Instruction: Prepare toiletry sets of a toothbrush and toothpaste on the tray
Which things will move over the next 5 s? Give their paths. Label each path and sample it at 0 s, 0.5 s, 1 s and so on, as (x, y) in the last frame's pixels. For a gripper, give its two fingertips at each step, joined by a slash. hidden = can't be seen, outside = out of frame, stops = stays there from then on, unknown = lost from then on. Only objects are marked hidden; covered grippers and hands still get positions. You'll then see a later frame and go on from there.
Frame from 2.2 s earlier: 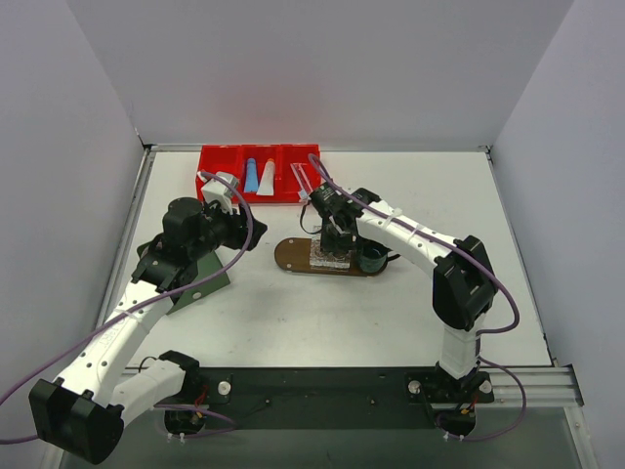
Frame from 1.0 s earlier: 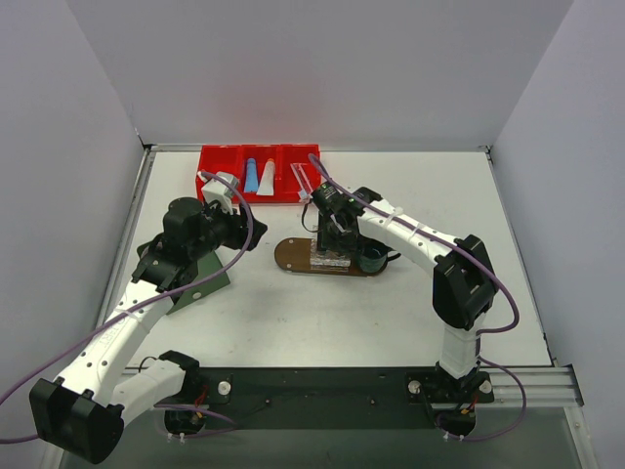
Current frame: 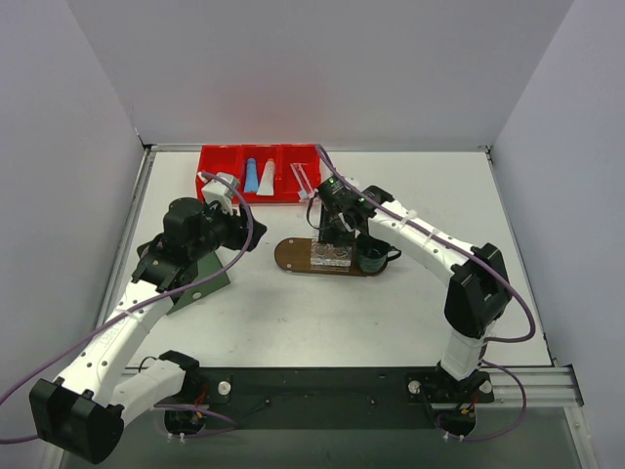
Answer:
mauve mug: hidden (162, 263) (162, 263) (162, 263) (165, 262) (171, 259) (181, 255) (181, 255) (182, 254) (183, 252) (191, 237)
green bin: (186, 267) (186, 267) (186, 267) (186, 267) (186, 267) (189, 266) (198, 263) stops
robot's left gripper: (244, 220)/(266, 227) (219, 217)/(242, 220) (154, 230)/(178, 222) (134, 257)/(157, 246) (134, 268)/(156, 256) (151, 265)/(166, 257) (157, 259)/(172, 253) (157, 255)/(172, 249) (164, 256)/(169, 254) (169, 255)/(169, 255) (170, 239)/(170, 239)
robot's right gripper: (323, 244)/(331, 245) (346, 231)/(351, 232) (404, 231)/(409, 232) (414, 228)/(419, 229) (413, 227)/(418, 229) (413, 229)/(418, 231) (412, 230)/(417, 231) (410, 231)/(415, 232) (409, 232)/(414, 233) (408, 232)/(413, 234) (402, 233)/(405, 234)

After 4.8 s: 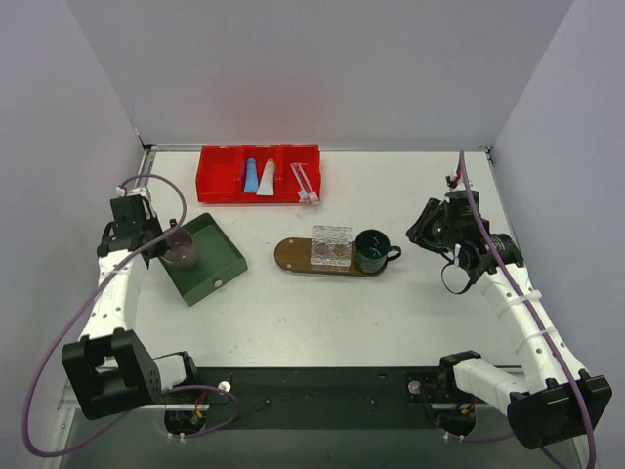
mauve mug: (179, 247) (206, 226) (249, 238) (258, 243) (262, 245) (265, 247) (275, 257) (285, 269) (296, 283) (302, 295) (303, 292)
robot's left gripper: (160, 250)/(160, 249) (186, 230)/(187, 230) (232, 242)/(232, 242) (241, 246)/(241, 246) (245, 248)/(245, 248) (249, 247)/(250, 247) (239, 239)/(260, 234) (233, 237)/(254, 236) (273, 253)/(282, 268) (286, 268)/(288, 275) (290, 270)/(291, 273)
robot's right gripper: (409, 233)/(412, 234) (372, 228)/(377, 229) (289, 232)/(304, 231) (269, 238)/(285, 236) (270, 242)/(283, 240) (283, 246)/(284, 246) (285, 246)/(286, 246) (296, 250)/(297, 250) (304, 275)/(305, 275) (307, 286)/(308, 286) (311, 283)/(311, 282)

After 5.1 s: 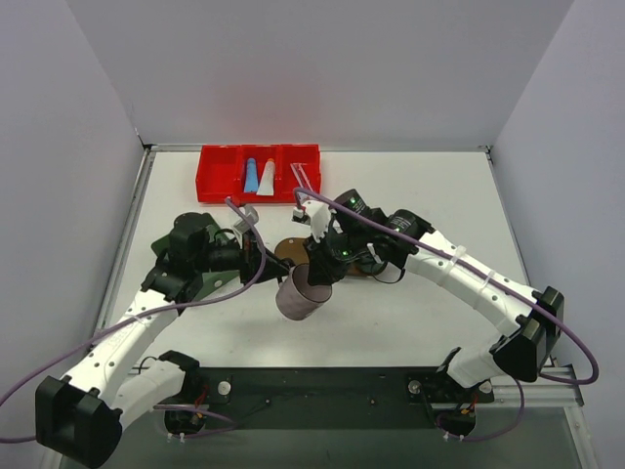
mauve mug: (303, 291) (296, 278) (288, 272) (280, 269) (278, 269) (277, 270) (276, 271) (273, 271) (285, 262) (292, 251) (287, 248)
robot's left gripper: (288, 267)/(289, 270) (276, 257)/(278, 260) (264, 254)/(267, 257) (256, 252)/(260, 255) (253, 252)/(257, 254) (253, 254)/(256, 256) (252, 254)/(256, 257) (250, 256)/(254, 258) (245, 246)/(263, 258) (218, 232)/(240, 238) (199, 234)/(224, 237)
robot's right gripper: (310, 280)/(310, 279) (308, 264)/(317, 257) (311, 242)/(325, 233) (282, 250)/(292, 243) (279, 257)/(288, 249) (273, 268)/(277, 264) (269, 272)/(272, 269) (267, 274)/(267, 274) (282, 264)/(282, 264) (287, 257)/(287, 257) (280, 256)/(280, 256)

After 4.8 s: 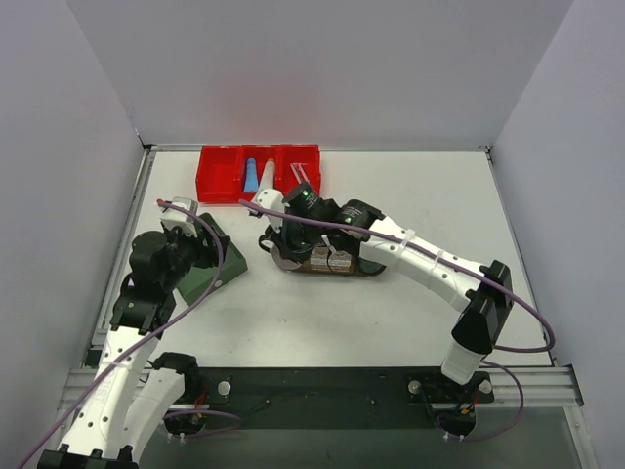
robot's left gripper: (205, 233)/(229, 237) (193, 235)/(218, 237) (188, 236)/(214, 237) (188, 236)/(214, 237) (188, 236)/(214, 237) (188, 236)/(214, 237) (188, 236)/(214, 237) (182, 236)/(209, 236) (172, 236)/(198, 234) (192, 224)/(216, 224) (235, 181)/(254, 181)
robot's right gripper: (282, 255)/(282, 254) (276, 253)/(276, 253) (284, 247)/(284, 247) (284, 247)/(284, 247) (284, 249)/(284, 249) (283, 250)/(284, 249) (278, 252)/(286, 241) (271, 248)/(283, 233) (275, 228)/(292, 212) (318, 216)/(337, 206) (358, 215)/(378, 209)

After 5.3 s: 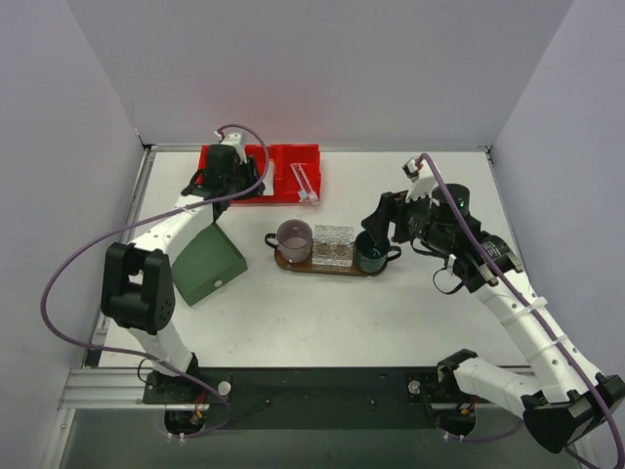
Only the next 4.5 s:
white toothpaste tube: (267, 179) (267, 179) (267, 179) (267, 178) (269, 176) (269, 175) (270, 174) (271, 173) (271, 173) (266, 157)
robot's left gripper: (250, 188)/(264, 186) (254, 193)/(264, 191) (253, 197)/(263, 195) (254, 197)/(265, 194) (259, 197)/(268, 191) (262, 191)/(270, 185) (264, 190)/(269, 184) (266, 186)/(268, 183) (268, 183)/(268, 182) (267, 163)/(267, 163)
robot's right gripper: (364, 221)/(384, 215) (366, 230)/(386, 223) (368, 233)/(387, 227) (368, 235)/(388, 229) stops

